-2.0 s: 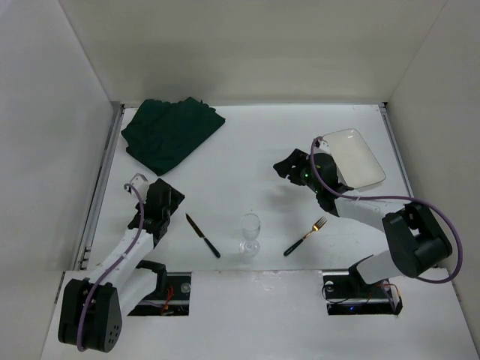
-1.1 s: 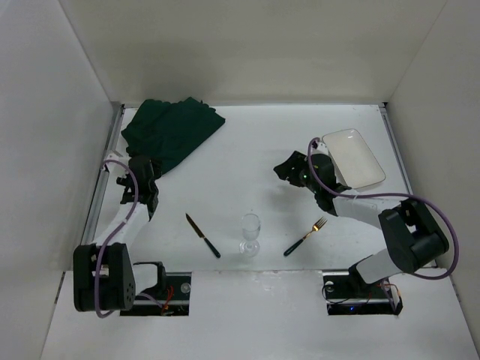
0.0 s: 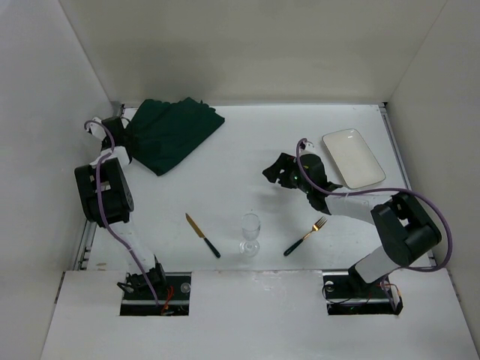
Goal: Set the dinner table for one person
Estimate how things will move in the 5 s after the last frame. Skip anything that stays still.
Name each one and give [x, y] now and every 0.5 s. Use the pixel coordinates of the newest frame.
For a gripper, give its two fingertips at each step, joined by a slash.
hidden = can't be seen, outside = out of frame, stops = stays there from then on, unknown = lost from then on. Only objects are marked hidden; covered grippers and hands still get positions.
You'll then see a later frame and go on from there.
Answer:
dark green cloth placemat: [169, 133] [210, 133] [237, 142] [242, 146] [242, 146] [242, 153] [242, 161] [245, 170] [248, 174] stops
robot's left gripper: [130, 144]/[133, 139] [230, 123]/[238, 121] [228, 152]/[243, 150] [178, 185]/[190, 175] [180, 186]/[189, 175] [183, 179]/[185, 177] [181, 188]/[182, 186] [186, 204]/[188, 202] [185, 212]/[189, 208] [179, 203]/[188, 196] [184, 197]/[195, 190]
robot's right gripper: [264, 171]/[277, 175] [267, 169]/[281, 174] [289, 163]/[303, 171] [300, 174]/[301, 174] [296, 177]/[305, 183] [295, 178]/[296, 179] [300, 190]/[300, 190] [308, 201]/[308, 201] [312, 206]/[312, 206] [311, 196]/[322, 203] [307, 196]/[316, 200]

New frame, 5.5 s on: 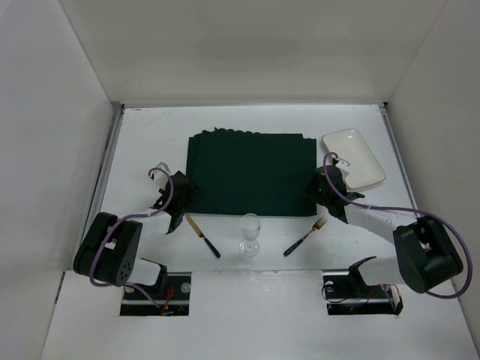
white rectangular plate: [353, 158] [353, 158] [353, 158] [353, 158] [353, 158] [353, 158] [353, 158] [352, 157] [351, 155] [326, 159] [270, 161]
robot's left gripper: [187, 191]/[196, 184] [190, 189]/[198, 182] [183, 188]/[191, 180] [189, 184]/[194, 180] [188, 184]/[194, 179] [189, 185]/[195, 180] [188, 186]/[194, 180] [185, 186]/[193, 180] [184, 187]/[191, 180] [183, 186]/[190, 179] [180, 186]/[187, 180]
robot's right gripper: [305, 189]/[315, 194] [305, 179]/[315, 185] [322, 163]/[331, 171] [374, 169]/[377, 175] [367, 173]/[369, 181] [379, 168]/[381, 177] [365, 180]/[368, 189] [363, 181]/[364, 186] [361, 180]/[361, 181] [362, 172]/[362, 173] [296, 154]/[297, 155]

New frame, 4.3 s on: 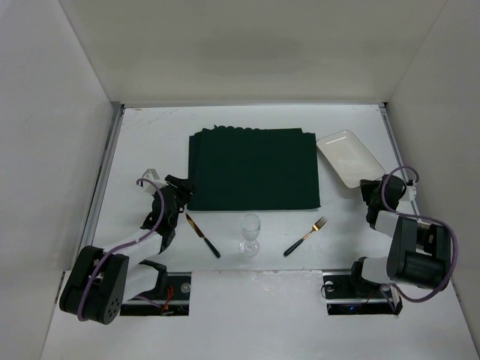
white rectangular plate: [351, 158] [295, 160] [246, 162] [248, 162] [251, 161] [251, 165] [251, 168] stops
robot's right gripper: [363, 180]/[363, 181] [329, 152]/[329, 153] [275, 165]/[276, 165] [277, 166]/[277, 166] [279, 164]/[280, 164] [279, 166]/[279, 166] [279, 170]/[279, 171] [280, 169]/[285, 173] [293, 150]/[305, 154] [277, 179]/[295, 168] [244, 221]/[263, 202]

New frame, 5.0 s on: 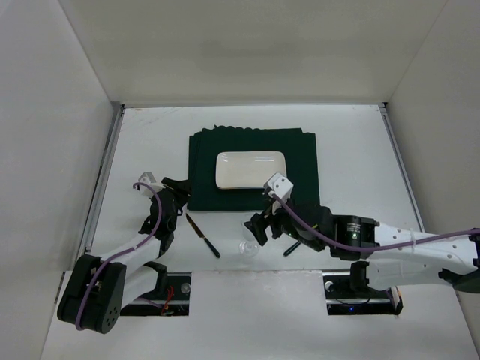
clear stemmed glass: [250, 234] [250, 234] [250, 234] [250, 234] [250, 234] [257, 220] [281, 175] [314, 124] [310, 123] [306, 123] [304, 123]
robot's right gripper: [244, 221]/[263, 202] [239, 228]/[257, 207] [237, 231]/[253, 211] [238, 230]/[251, 214] [239, 228]/[250, 215] [247, 216]/[259, 204] [274, 153]/[290, 145] [310, 110]/[327, 108] [306, 104]/[321, 104] [302, 105]/[317, 105] [301, 107]/[316, 106]

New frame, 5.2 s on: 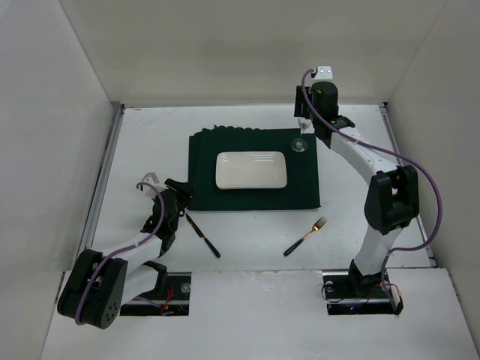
gold fork with dark handle: [306, 236] [306, 236] [306, 236] [306, 236] [306, 236] [306, 236] [306, 236] [307, 236] [272, 231] [206, 179] [206, 170]
robot's left gripper: [183, 189]/[190, 183] [182, 189]/[190, 182] [182, 186]/[187, 183] [192, 191]/[195, 189] [259, 217]/[271, 221] [297, 231]/[309, 241] [297, 242]/[305, 252] [296, 245]/[299, 248] [262, 245]/[265, 249] [203, 191]/[207, 191] [205, 176]/[209, 176]
robot's right gripper: [299, 104]/[317, 104] [299, 99]/[321, 99] [310, 124]/[310, 124] [288, 171]/[290, 171] [310, 164]/[314, 166] [319, 164]/[323, 167] [320, 164]/[324, 166] [319, 164]/[323, 166] [321, 164]/[324, 167] [320, 164]/[324, 167] [317, 164]/[321, 167]

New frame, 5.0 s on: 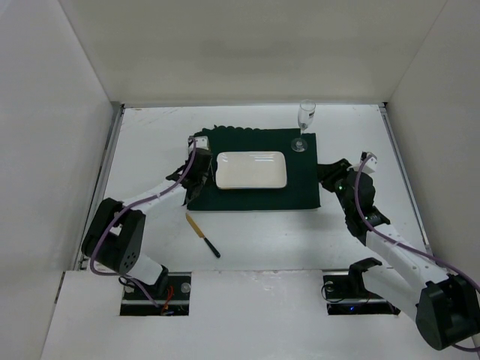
gold knife with dark handle: [203, 236] [203, 236] [203, 236] [203, 236] [203, 236] [203, 236] [203, 236] [204, 235] [208, 223] [211, 211] [226, 193]
robot's left gripper: [205, 176]/[209, 176] [205, 181]/[209, 181] [196, 173]/[211, 172] [167, 177]/[177, 170] [158, 192]/[165, 181] [159, 188]/[166, 177] [160, 189]/[167, 178] [160, 189]/[167, 178] [159, 189]/[167, 179] [157, 189]/[165, 178] [162, 192]/[170, 181]
robot's right gripper: [317, 164]/[321, 167] [314, 165]/[318, 168] [297, 171]/[300, 172] [220, 213]/[224, 210] [212, 251]/[220, 243] [212, 245]/[218, 239] [213, 246]/[218, 241] [208, 250]/[215, 243] [210, 252]/[215, 247] [217, 247]/[218, 246] [256, 194]/[257, 194]

